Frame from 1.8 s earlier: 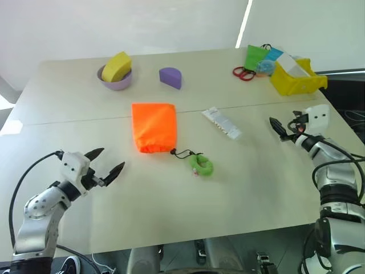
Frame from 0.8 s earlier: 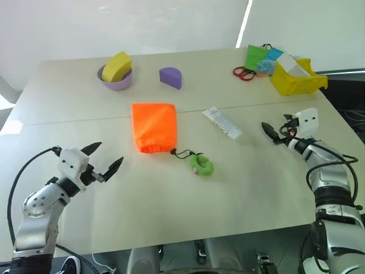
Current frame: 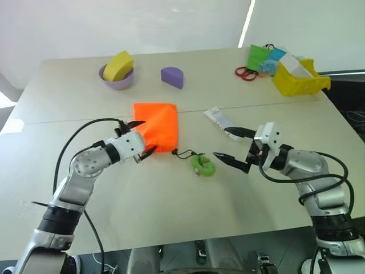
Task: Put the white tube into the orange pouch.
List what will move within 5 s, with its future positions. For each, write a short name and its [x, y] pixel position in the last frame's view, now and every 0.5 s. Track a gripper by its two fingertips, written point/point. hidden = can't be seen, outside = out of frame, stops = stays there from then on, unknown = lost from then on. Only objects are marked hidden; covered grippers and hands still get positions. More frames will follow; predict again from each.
white tube: [222, 123] [222, 123] [222, 123] [222, 123] [222, 123] [222, 123] [218, 138] [203, 153] [185, 159] [169, 154] [164, 145]
orange drawstring pouch: [155, 128] [155, 128] [155, 129] [154, 134] [155, 137] [155, 138] [155, 138] [155, 137] [156, 136] stops
left gripper: [145, 122]/[157, 146] [153, 122]/[163, 147] [158, 136]/[160, 148] [163, 146]/[165, 151] [165, 145]/[164, 150] [166, 145]/[164, 150] [167, 145]/[164, 150] [165, 146]/[164, 150] [163, 147]/[165, 151] [164, 148]/[168, 151] [165, 147]/[170, 150]
right gripper: [213, 152]/[224, 129] [213, 155]/[225, 132] [215, 150]/[228, 128] [220, 144]/[234, 124] [224, 137]/[240, 123] [228, 136]/[243, 128] [231, 156]/[242, 146] [219, 171]/[229, 158] [197, 176]/[208, 163] [176, 168]/[188, 158] [171, 161]/[181, 150]

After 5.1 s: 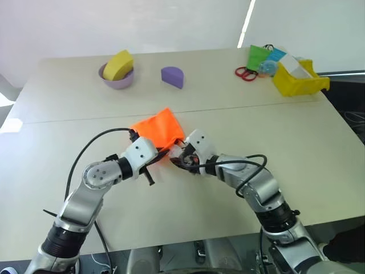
green fuzzy ring: hidden hidden [202, 162] hidden [202, 162] [202, 162] [209, 160] [220, 156] [221, 154] [223, 159] [225, 164]
left gripper: [165, 147]/[170, 150] [168, 146]/[172, 148] [168, 145]/[173, 148] [168, 147]/[172, 150] [164, 153]/[168, 156] [160, 157]/[164, 159] [157, 158]/[162, 160] [157, 157]/[163, 164] [163, 149]/[172, 171] [180, 149]/[183, 172] [190, 147]/[190, 169]
right gripper: [170, 159]/[180, 148] [164, 158]/[174, 148] [160, 155]/[171, 147] [159, 165]/[174, 146] [185, 167]/[196, 148] [194, 169]/[205, 150] [206, 160]/[211, 154] [220, 154]/[222, 150] [220, 153]/[223, 149] [223, 159]/[225, 155] [225, 164]/[228, 160]

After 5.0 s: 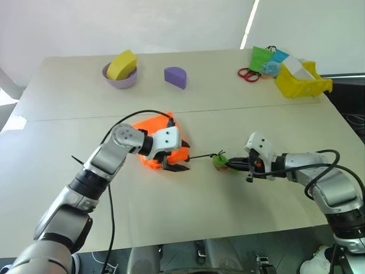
left gripper: [190, 147]/[190, 169] [190, 143]/[189, 163] [190, 153]/[189, 161] [191, 153]/[190, 161] [192, 151]/[189, 167] [194, 148]/[190, 163] [196, 144]/[194, 152] [197, 139]/[197, 141] [197, 142]/[197, 145] [193, 148]/[193, 151] [193, 149]/[193, 155]

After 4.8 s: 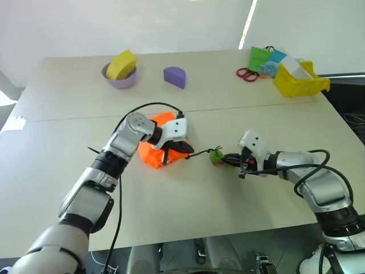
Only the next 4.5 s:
orange drawstring pouch: [161, 140] [162, 141] [162, 141] [162, 141] [163, 141] [163, 141] [160, 142] [156, 143] [157, 145] [158, 147]
green fuzzy ring: [222, 158] [222, 158] [221, 158] [221, 158] [221, 158] [221, 158] [227, 153] [233, 147] [232, 144] [230, 140]
left gripper: [193, 150]/[194, 152] [193, 148]/[191, 159] [193, 146]/[189, 165] [192, 151]/[190, 163] [192, 153]/[190, 162] [192, 155]/[190, 162] [181, 160]/[180, 166] [171, 163]/[169, 171] [178, 154]/[176, 169] [185, 145]/[183, 167]
right gripper: [221, 159]/[224, 155] [221, 159]/[224, 155] [221, 159]/[224, 155] [221, 159]/[224, 155] [221, 159]/[224, 155] [221, 159]/[224, 155] [227, 152]/[230, 148] [233, 145]/[236, 140] [230, 148]/[238, 137] [228, 151]/[241, 134]

